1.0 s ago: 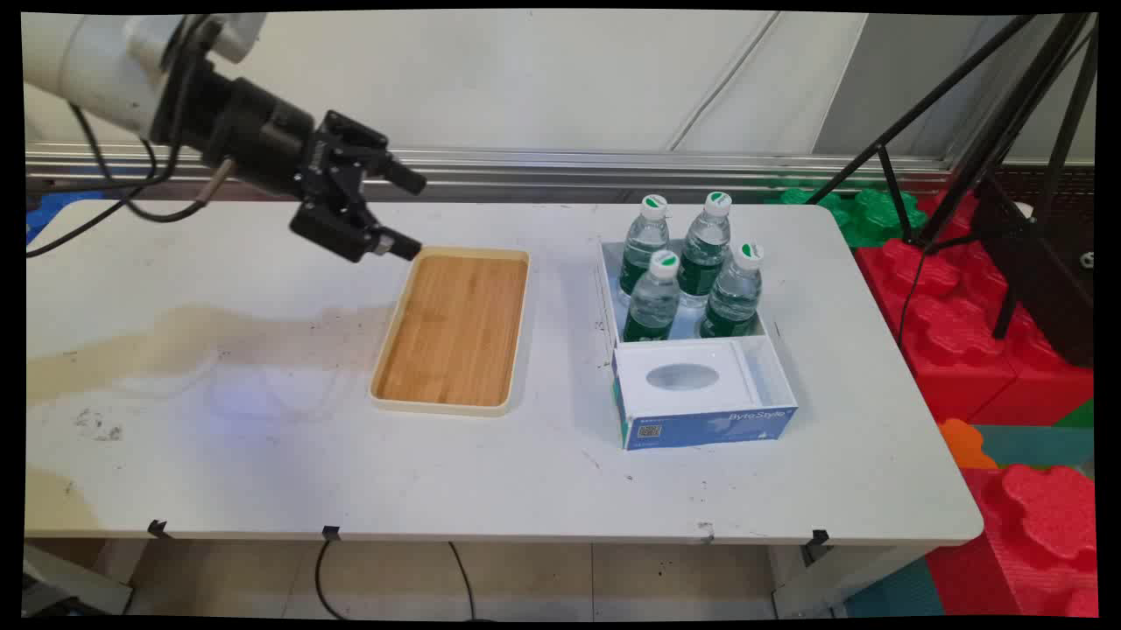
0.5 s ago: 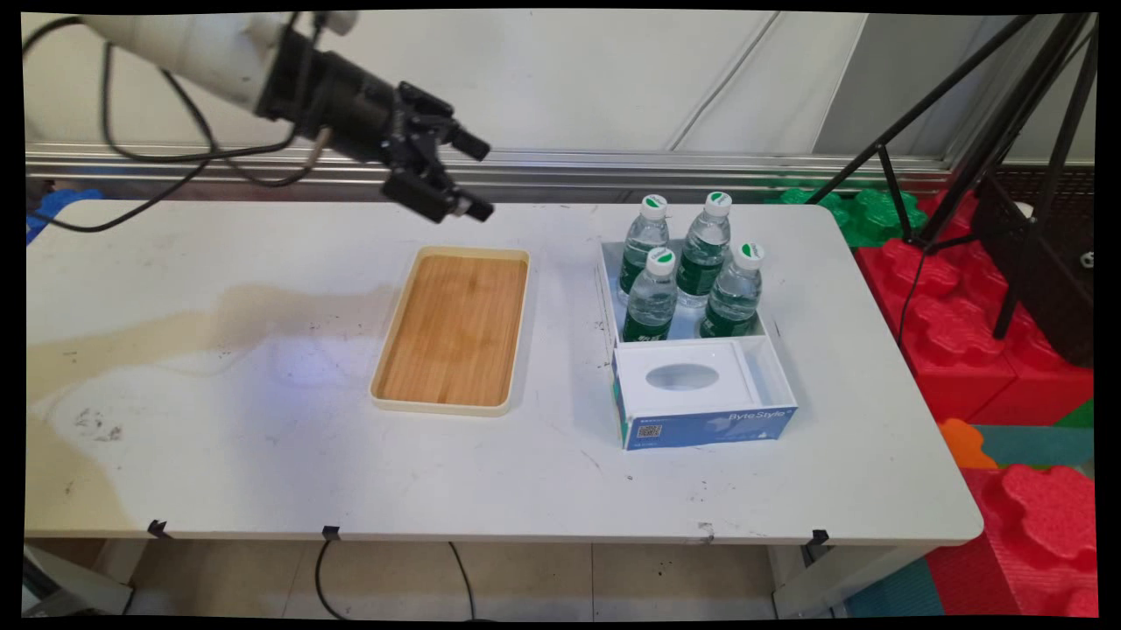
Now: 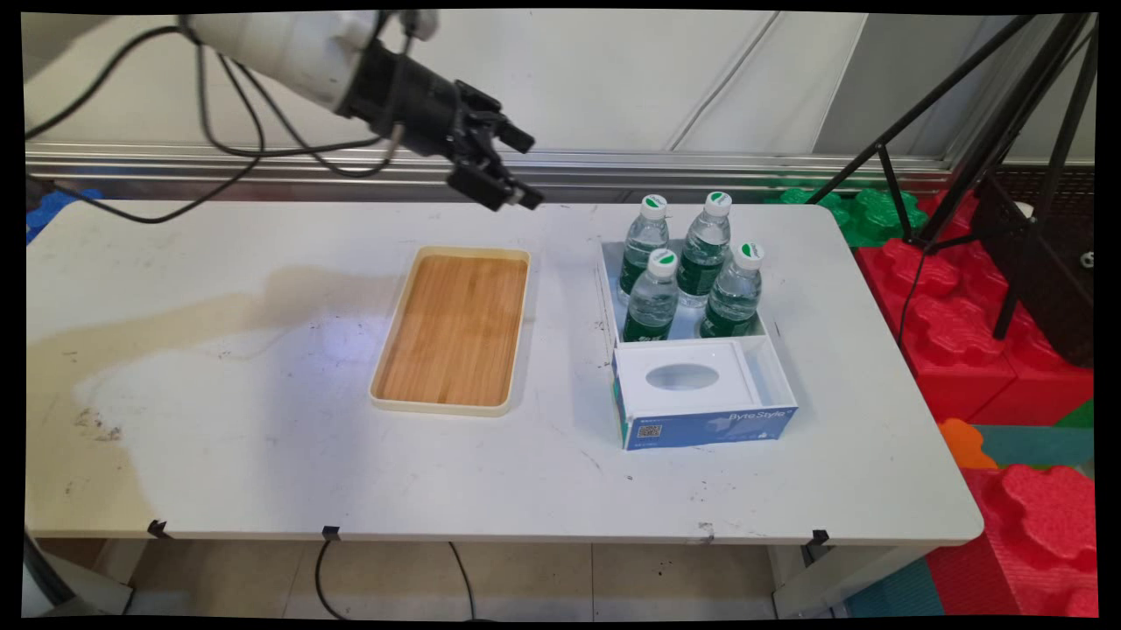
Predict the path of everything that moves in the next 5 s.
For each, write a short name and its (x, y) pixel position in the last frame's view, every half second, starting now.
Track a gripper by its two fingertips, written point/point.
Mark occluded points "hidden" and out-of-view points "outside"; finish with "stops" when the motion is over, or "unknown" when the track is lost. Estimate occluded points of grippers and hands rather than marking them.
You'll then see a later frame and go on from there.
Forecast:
water bottle with green label: (643, 252) (643, 252) (643, 252) (643, 252) (643, 252) (643, 244) (644, 235) (644, 225) (632, 190) (597, 169) (542, 168)
gripper: (531, 144)/(538, 201) (578, 164)/(589, 217) (608, 187)/(618, 238) (623, 199)/(631, 249) (638, 210)/(645, 259) (642, 205)/(649, 249) (647, 199)/(653, 240) (651, 192)/(656, 229) (643, 162)/(650, 195) (610, 144)/(617, 175) (551, 144)/(558, 175)

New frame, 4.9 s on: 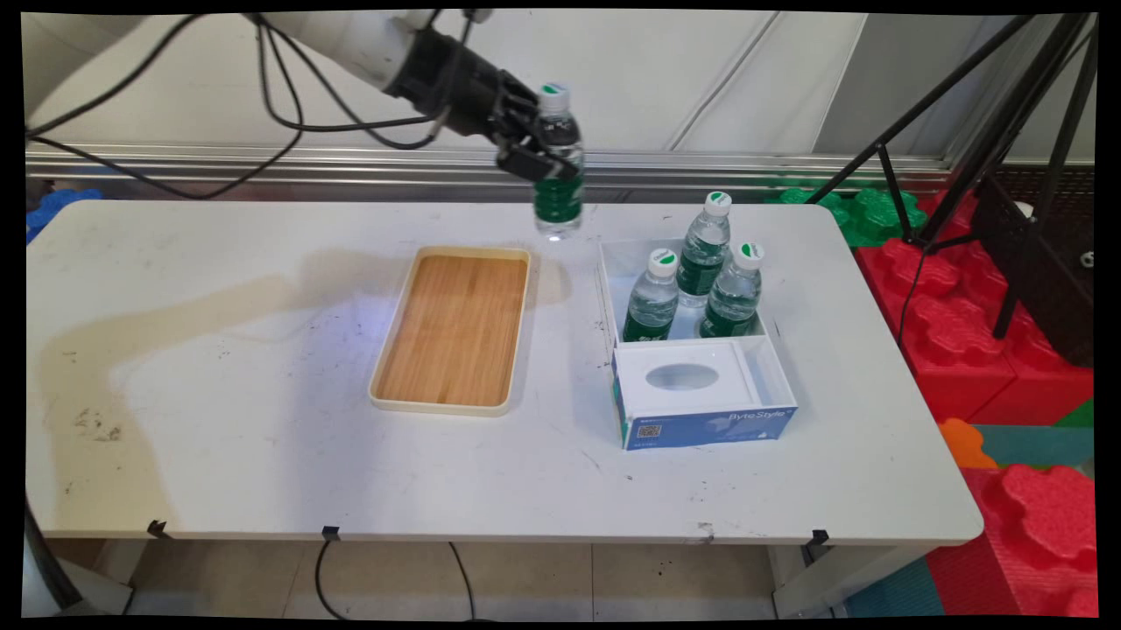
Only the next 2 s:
water bottle with green label: (557, 164) (503, 179) (485, 194) (485, 214) (485, 226)
gripper: (566, 140)/(573, 171) (514, 155)/(519, 186) (497, 171)/(501, 201) (496, 190)/(500, 221) (496, 201)/(499, 233)

